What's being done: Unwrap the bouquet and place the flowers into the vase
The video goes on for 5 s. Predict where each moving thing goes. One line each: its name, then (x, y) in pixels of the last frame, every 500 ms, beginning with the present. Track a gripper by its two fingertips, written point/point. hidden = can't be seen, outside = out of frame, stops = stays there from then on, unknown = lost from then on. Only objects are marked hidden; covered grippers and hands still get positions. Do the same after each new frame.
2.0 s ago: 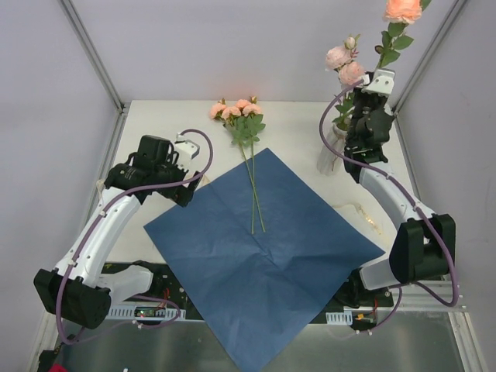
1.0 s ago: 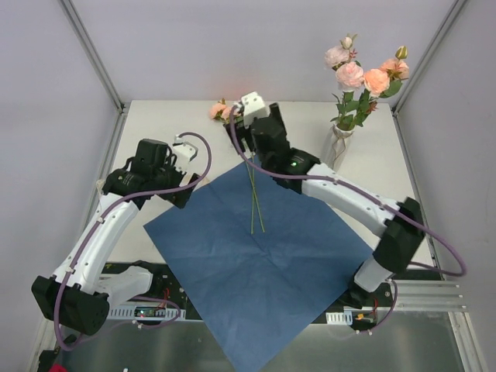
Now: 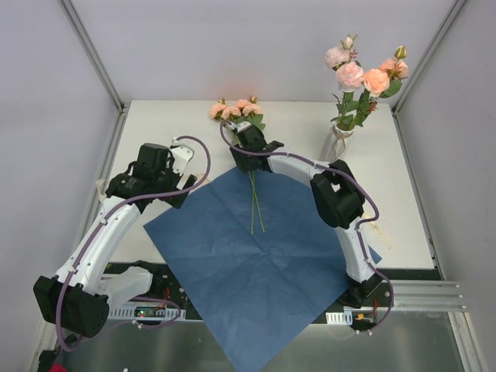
peach rose stem with large bloom: (242, 157) (242, 157) (242, 157) (241, 156) (240, 153) (258, 115) (315, 47) (368, 41) (368, 44) (356, 53) (351, 69)
robot's left gripper: (155, 180)/(180, 196) (158, 181)/(183, 198) (159, 182)/(184, 199) (158, 183)/(183, 201) (157, 184)/(182, 201) (153, 183)/(180, 197) (157, 175)/(184, 189) (160, 170)/(187, 186) stops
robot's right gripper: (243, 168)/(257, 161) (240, 167)/(252, 161) (235, 163)/(246, 159) (239, 170)/(249, 167) (244, 169)/(245, 169) (241, 122)/(242, 122) (332, 45)/(332, 44) (367, 39)/(368, 39) (367, 42)/(368, 42) (351, 75)/(351, 75) (343, 85)/(362, 85)

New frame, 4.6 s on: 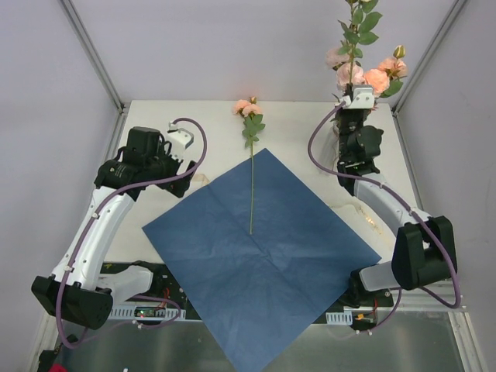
peach rose stem with large bloom: (353, 56) (351, 74) (349, 93) (355, 95) (344, 107) (347, 107) (352, 107) stops
peach rose stem with two blooms: (251, 157) (251, 157) (251, 157) (251, 157) (251, 157) (250, 157) (249, 157) (242, 136) (273, 78) (381, 56) (455, 45)
robot's right gripper: (349, 83)/(350, 83) (343, 89)/(365, 91) (281, 123)/(305, 118) (237, 158)/(257, 149) (252, 160)/(265, 157) (249, 173)/(259, 170) (253, 172)/(254, 172) (246, 143)/(247, 142) (251, 83)/(252, 83) (395, 62)/(396, 62) (462, 46)/(463, 46)

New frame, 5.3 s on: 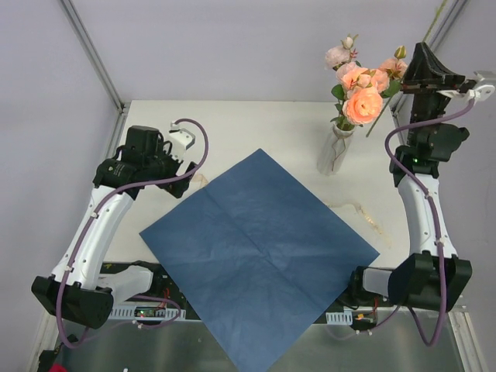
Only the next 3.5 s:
peach rose stem with two blooms: (427, 36) (402, 30) (384, 35) (368, 44) (369, 58) (375, 57) (374, 62) (374, 62)
robot's left gripper: (163, 167)/(187, 186) (164, 164)/(188, 182) (165, 160)/(189, 178) (165, 159)/(189, 177) (165, 158)/(189, 176) (165, 151)/(190, 168) (173, 140)/(199, 156) (173, 153)/(199, 167)
robot's right gripper: (421, 42)/(422, 42) (401, 30)/(401, 30) (377, 43)/(377, 43) (364, 53)/(365, 53) (362, 58)/(374, 56) (375, 75)/(411, 78) (386, 116)/(418, 131) (341, 167)/(369, 175)

